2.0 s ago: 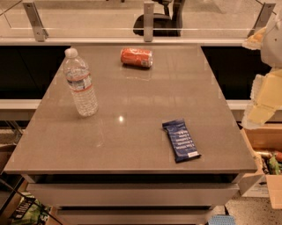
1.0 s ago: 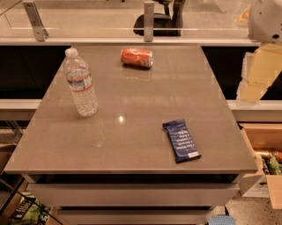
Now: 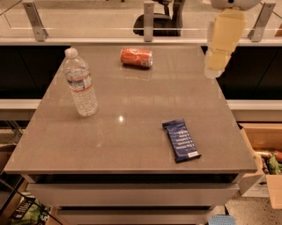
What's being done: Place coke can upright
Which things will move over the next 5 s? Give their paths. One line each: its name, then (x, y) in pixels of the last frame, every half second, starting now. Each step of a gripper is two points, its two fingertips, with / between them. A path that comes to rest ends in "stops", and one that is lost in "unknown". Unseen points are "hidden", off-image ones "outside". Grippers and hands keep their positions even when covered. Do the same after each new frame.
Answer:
robot gripper: (212, 75)/(205, 2) (194, 72)/(190, 4) (176, 71)/(174, 9) (169, 66)/(168, 8) (162, 61)/(162, 7) (155, 56)/(156, 7) (149, 51)/(151, 7) (148, 54)/(150, 13) (147, 61)/(149, 23) (146, 63)/(148, 27) (144, 64)/(146, 31)

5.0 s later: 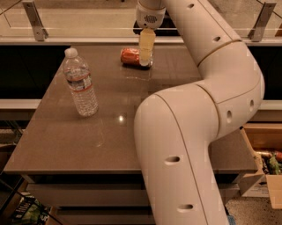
robot gripper: (144, 64)/(146, 31) (141, 65)/(144, 33) (139, 66)/(142, 35) (137, 68)/(140, 37) (135, 70)/(139, 40) (133, 71)/(137, 42) (133, 71)/(137, 42) (132, 67)/(135, 48) (131, 65)/(134, 49) (131, 64)/(133, 49) (132, 62)/(134, 47)

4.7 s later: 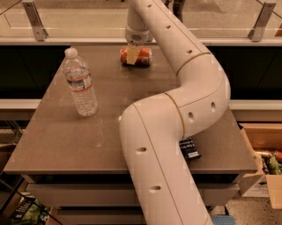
red coke can: (136, 57) (138, 55) (140, 53) (142, 49) (141, 43) (141, 39) (141, 36) (141, 36) (141, 41) (143, 43) (148, 39)
robot gripper: (130, 63)/(133, 49) (132, 62)/(135, 47) (134, 60)/(137, 45) (136, 56)/(138, 40) (135, 50)/(137, 33) (134, 47)/(137, 29) (134, 45)/(136, 25) (133, 45)/(136, 23) (134, 49)/(136, 27) (135, 51)/(137, 27) (139, 47)/(143, 23)

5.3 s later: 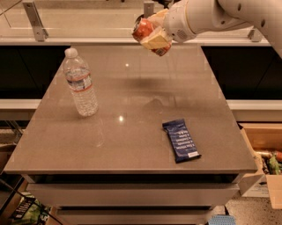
red coke can: (152, 37) (158, 35) (159, 32) (158, 29) (157, 26) (154, 28) (152, 30) (152, 36) (152, 40) (152, 45) (153, 50)
robot gripper: (143, 44)/(148, 21) (148, 39)/(155, 19) (149, 36)/(158, 16) (149, 34)/(159, 14) (149, 31)/(160, 12) (146, 32)/(158, 14) (144, 33)/(156, 16) (144, 39)/(156, 22) (145, 44)/(157, 28) (145, 47)/(158, 34) (146, 51)/(159, 40)

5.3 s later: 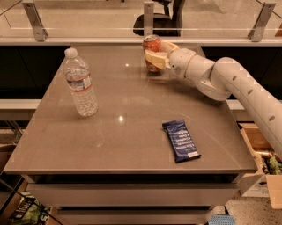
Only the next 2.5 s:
robot gripper: (146, 54)/(159, 44) (147, 55)/(160, 45) (148, 56)/(161, 45) (148, 57)/(161, 46) (148, 57)/(162, 46) (143, 65)/(165, 46)

